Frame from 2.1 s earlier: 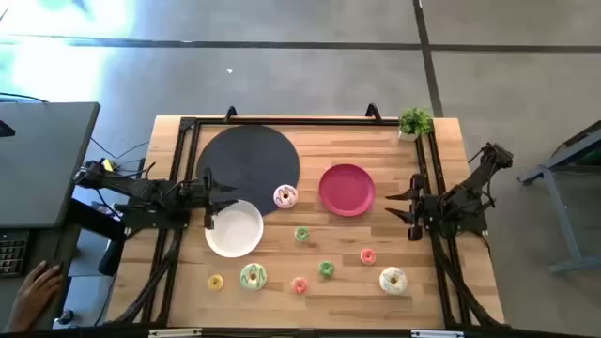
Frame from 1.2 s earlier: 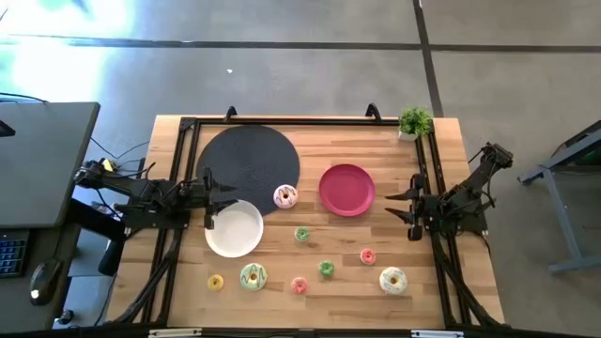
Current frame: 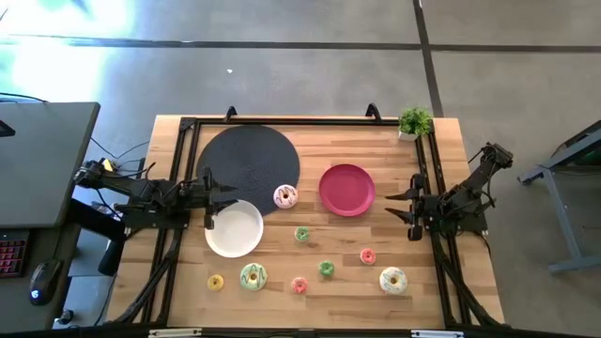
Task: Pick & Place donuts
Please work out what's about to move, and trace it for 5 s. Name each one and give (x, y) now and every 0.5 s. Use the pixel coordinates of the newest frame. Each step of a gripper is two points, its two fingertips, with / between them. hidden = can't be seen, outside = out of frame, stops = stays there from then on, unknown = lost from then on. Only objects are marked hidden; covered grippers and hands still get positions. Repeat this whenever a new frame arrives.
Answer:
robot's left gripper: (238, 191)/(239, 201) (238, 191)/(239, 201) (238, 191)/(239, 201) (238, 191)/(239, 201) (230, 178)/(231, 188) (232, 166)/(235, 175) (267, 185)/(271, 194) (291, 200)/(294, 208) (290, 193)/(294, 201) stops

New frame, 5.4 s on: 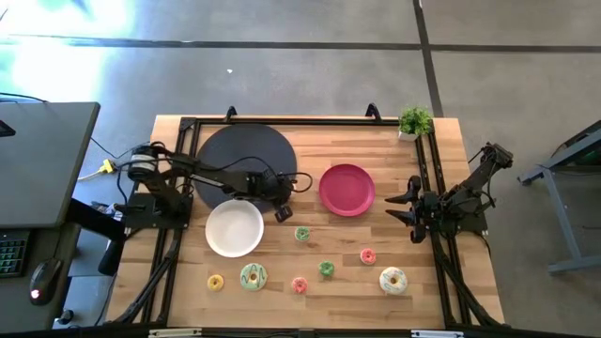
large pink striped donut: hidden (243, 214) (241, 215) (239, 214) (239, 213) (239, 213) (239, 213) (238, 215) (231, 221) (234, 219) (243, 213)
large mint green striped donut: (253, 276) (253, 276) (253, 276) (253, 276) (253, 276) (254, 275) (247, 259) (228, 232) (222, 234) (224, 234) (228, 236)
robot's left gripper: (288, 196)/(288, 197) (254, 206)/(254, 206) (239, 214)/(241, 218) (247, 216)/(252, 228) (265, 250)/(263, 264) (258, 261)/(255, 273) (260, 252)/(260, 254) (226, 220)/(226, 221) (221, 232)/(222, 233) (224, 231)/(225, 237) (229, 217)/(232, 226)

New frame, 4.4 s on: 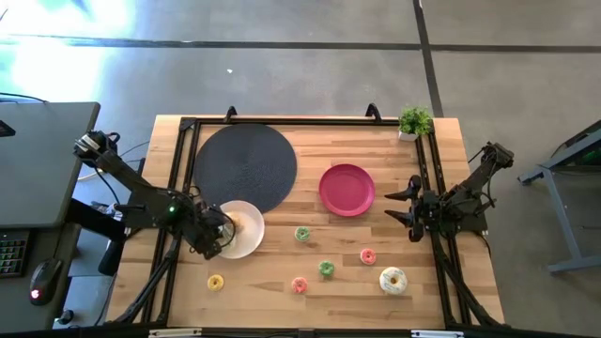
large pink striped donut: (231, 222) (243, 213) stops
large white sprinkled donut: (393, 280) (393, 280) (393, 280) (393, 280) (393, 280) (380, 273) (340, 248) (279, 225) (251, 230) stops
robot's left gripper: (221, 232)/(223, 236) (225, 222)/(228, 231) (236, 202)/(240, 211) (238, 197)/(242, 206) stops
robot's right gripper: (385, 210)/(385, 197) (385, 211)/(385, 197) (386, 229)/(383, 214) (394, 279)/(390, 266) (393, 282)/(390, 270) (387, 272)/(386, 271) (336, 223)/(336, 222) (272, 215)/(272, 214) (248, 229)/(248, 228) (250, 225)/(249, 219) (257, 228)/(254, 217)

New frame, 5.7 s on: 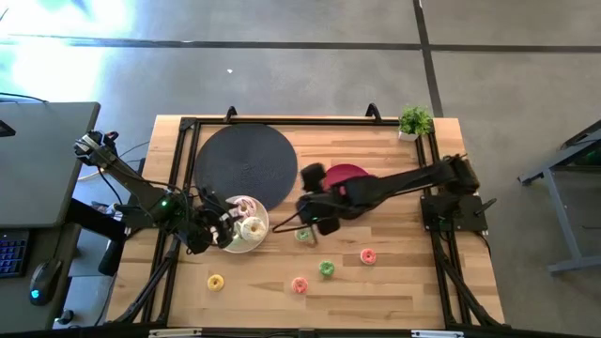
small light green donut: (301, 234) (301, 234) (301, 234) (301, 234) hidden hidden (345, 172) (346, 172) hidden hidden hidden
robot's left gripper: (239, 206)/(243, 216) (239, 209)/(242, 218) (239, 208)/(243, 217) (239, 207)/(243, 217) (239, 207)/(243, 217) (240, 207)/(243, 216) (240, 206)/(244, 215) (240, 207)/(244, 216) (243, 253)/(242, 263) (216, 273)/(215, 283) (217, 273)/(217, 278)
robot's right gripper: (310, 202)/(306, 189) (318, 229)/(315, 216) (302, 236)/(300, 224) (303, 235)/(301, 226) (313, 221)/(313, 220) (343, 172)/(343, 172) (346, 174)/(347, 173) (343, 177)/(345, 167) (321, 203)/(320, 192) stops

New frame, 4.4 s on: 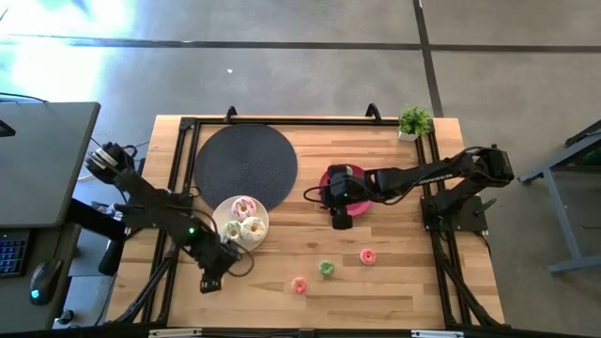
small yellow donut: hidden hidden hidden (306, 194) (318, 186) (331, 185) stops
small coral red donut: (368, 256) (368, 256) (368, 256) (368, 256) (368, 256) (368, 256) (368, 256) (368, 256) (363, 248) (360, 225) (360, 181)
robot's left gripper: (218, 272)/(218, 281) (217, 272)/(217, 280) (234, 281)/(234, 282) (290, 218)/(290, 219) (322, 176)/(322, 177) (328, 180)/(329, 183) (333, 170)/(335, 177) (314, 153)/(315, 159) (303, 167)/(304, 171) (261, 158)/(261, 158) (261, 180)/(261, 180)
robot's right gripper: (321, 206)/(320, 195) (321, 203)/(321, 192) (320, 203)/(320, 191) (355, 198)/(354, 187) (375, 206)/(376, 195) (372, 205)/(374, 195) (367, 217)/(368, 206) (367, 253)/(365, 242) (369, 256)/(368, 249) (353, 210)/(353, 209) (361, 181)/(361, 181)

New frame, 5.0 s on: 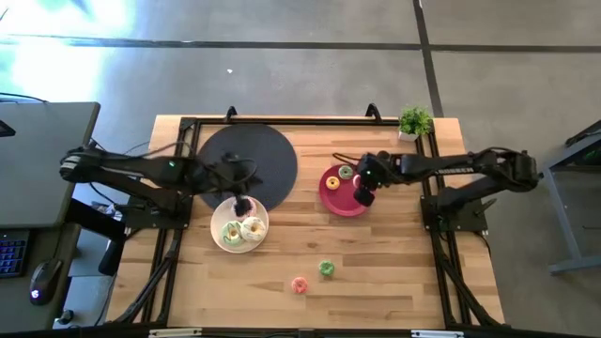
small green donut: (326, 269) (326, 269) (326, 269) (326, 269) (326, 269) (326, 269) (326, 269) (334, 252) (347, 225) (360, 197) (356, 205)
robot's left gripper: (261, 180)/(261, 180) (275, 207)/(275, 207) stops
robot's right gripper: (361, 181)/(361, 181) (358, 188)/(360, 182) (348, 196)/(350, 186) (329, 259)/(325, 248) (329, 266)/(326, 256) (328, 267)/(327, 260) (328, 265)/(328, 261) (327, 258)/(327, 257) (357, 198)/(358, 198) (361, 196)/(361, 196) (359, 205)/(361, 198)

